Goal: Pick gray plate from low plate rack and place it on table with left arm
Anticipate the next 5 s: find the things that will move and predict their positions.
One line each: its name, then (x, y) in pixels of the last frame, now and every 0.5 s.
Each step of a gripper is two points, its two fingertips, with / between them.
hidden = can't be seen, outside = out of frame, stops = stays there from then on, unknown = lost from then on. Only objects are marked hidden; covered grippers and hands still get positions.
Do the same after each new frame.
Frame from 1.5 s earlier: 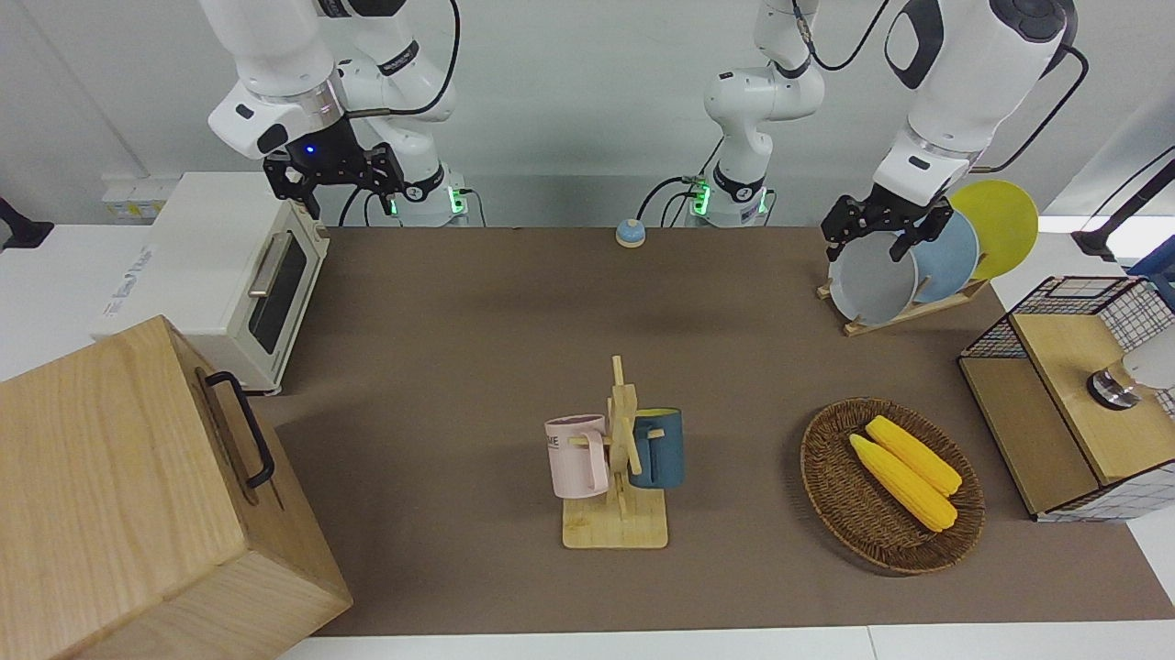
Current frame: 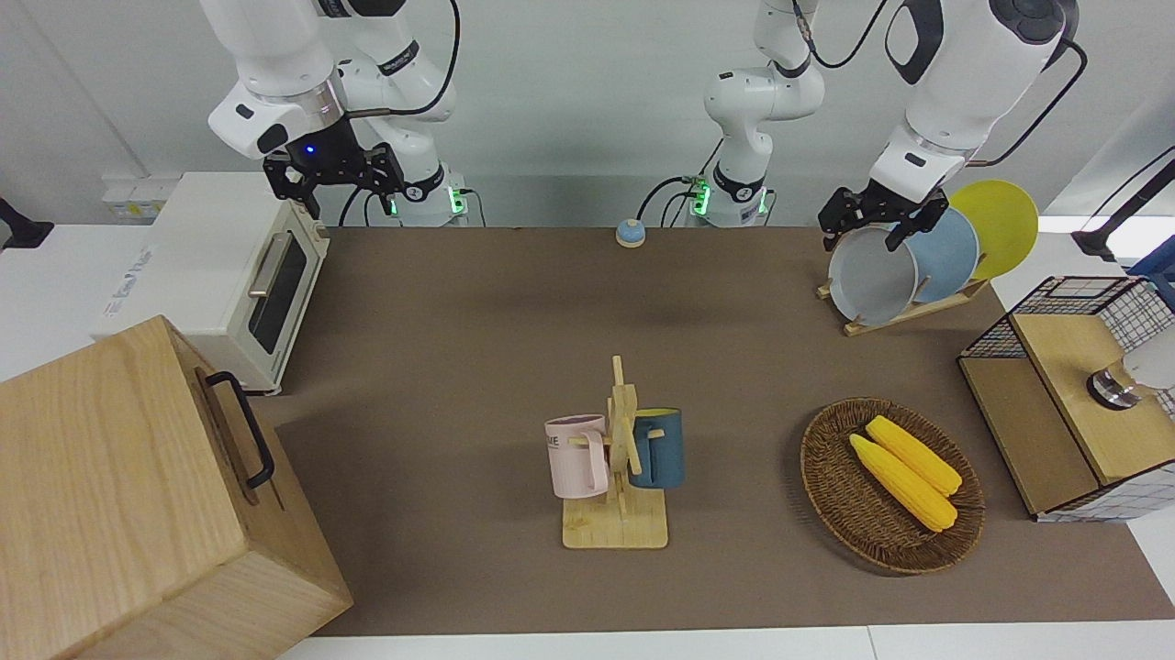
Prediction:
gray plate: (872, 277) (872, 277) (872, 277) (872, 277) (872, 277) (872, 277) (872, 277) (873, 276) (890, 259) (881, 255) (840, 259)
right gripper: (828, 249)/(890, 249) (828, 239)/(887, 238) (831, 231)/(886, 228) (853, 241)/(905, 234) (875, 252)/(924, 239) (893, 260)/(937, 245) (899, 260)/(922, 251) (904, 259)/(910, 256) (919, 243)/(925, 239) (912, 239)/(918, 235) (873, 246)/(878, 244)

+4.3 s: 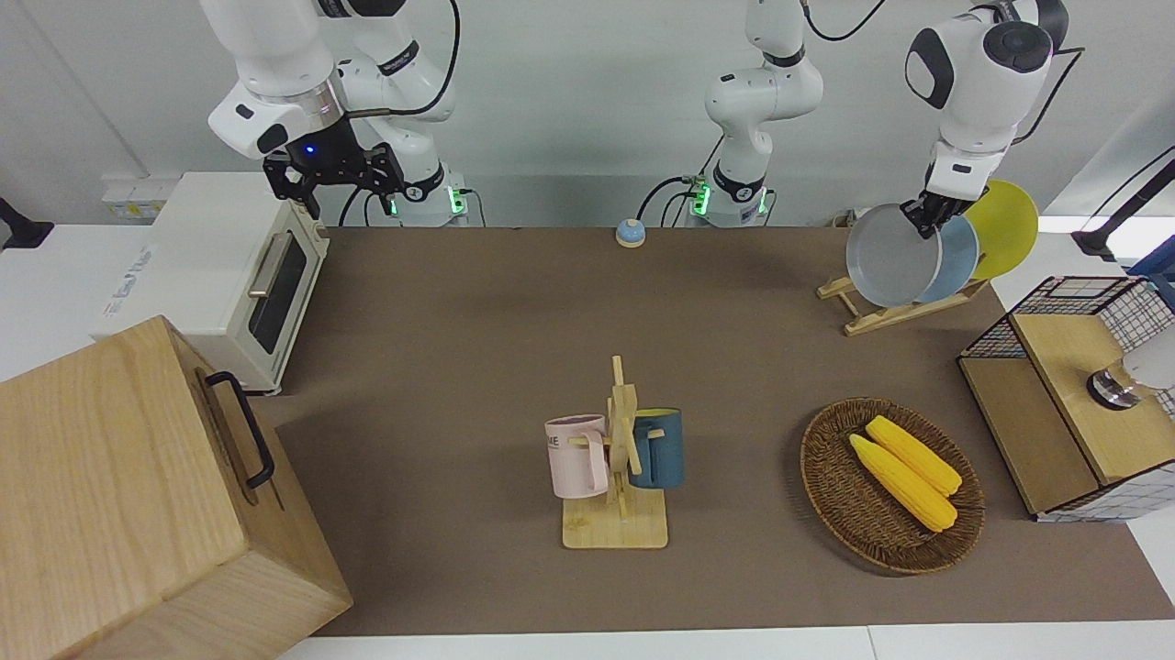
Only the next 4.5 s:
gray plate: (894, 255) (867, 255) (806, 265) (780, 271) (767, 276) (759, 283) (744, 297) (738, 302) (733, 315) (732, 317)
right gripper: (923, 238)/(929, 235) (899, 240)/(905, 236) (841, 253)/(845, 255) (815, 264)/(819, 268) (802, 274)/(806, 279) (794, 283)/(796, 289) (776, 296)/(778, 301) (769, 301)/(771, 306) (768, 301)/(790, 314) (779, 302)/(808, 317)

